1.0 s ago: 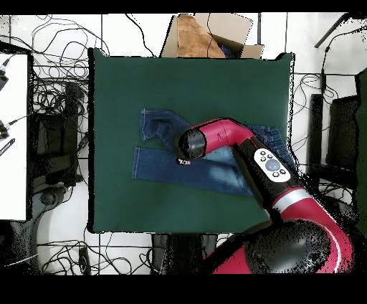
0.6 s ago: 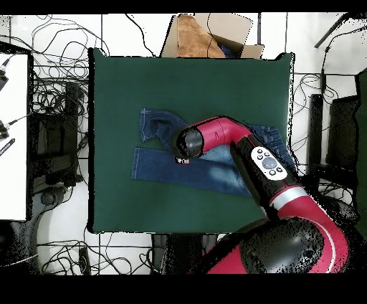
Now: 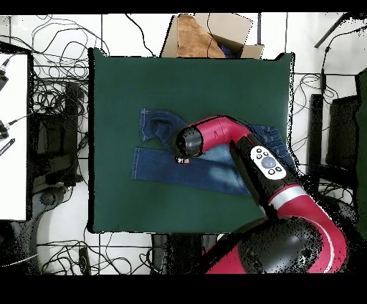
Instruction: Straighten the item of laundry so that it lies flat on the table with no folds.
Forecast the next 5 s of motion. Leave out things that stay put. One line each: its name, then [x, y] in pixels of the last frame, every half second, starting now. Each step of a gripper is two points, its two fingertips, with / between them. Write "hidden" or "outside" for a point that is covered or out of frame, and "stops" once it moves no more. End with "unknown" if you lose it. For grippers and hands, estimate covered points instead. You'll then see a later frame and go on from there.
gripper: [181, 154]/[181, 154] [182, 154]/[182, 154] [182, 153]/[182, 153] [188, 149]/[188, 149] [193, 143]/[193, 143] [195, 136]/[195, 136] [203, 116]/[203, 116] [207, 108]/[207, 108] [201, 103]/[201, 103] [197, 104]/[197, 104] [197, 106]/[197, 106]

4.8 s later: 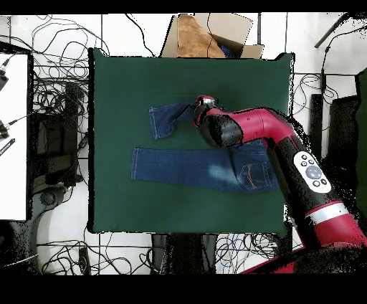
blue jeans: [219, 149] [219, 150] [218, 151] [218, 152] [218, 153] [217, 154] stops
gripper: [197, 104]/[197, 104] [194, 115]/[194, 115] [192, 137]/[192, 137] [193, 142]/[193, 142] [195, 150]/[195, 150] [197, 161]/[197, 161] [197, 163]/[197, 163] [198, 168]/[198, 168] [198, 171]/[198, 171] [191, 174]/[191, 174] [186, 173]/[186, 173]

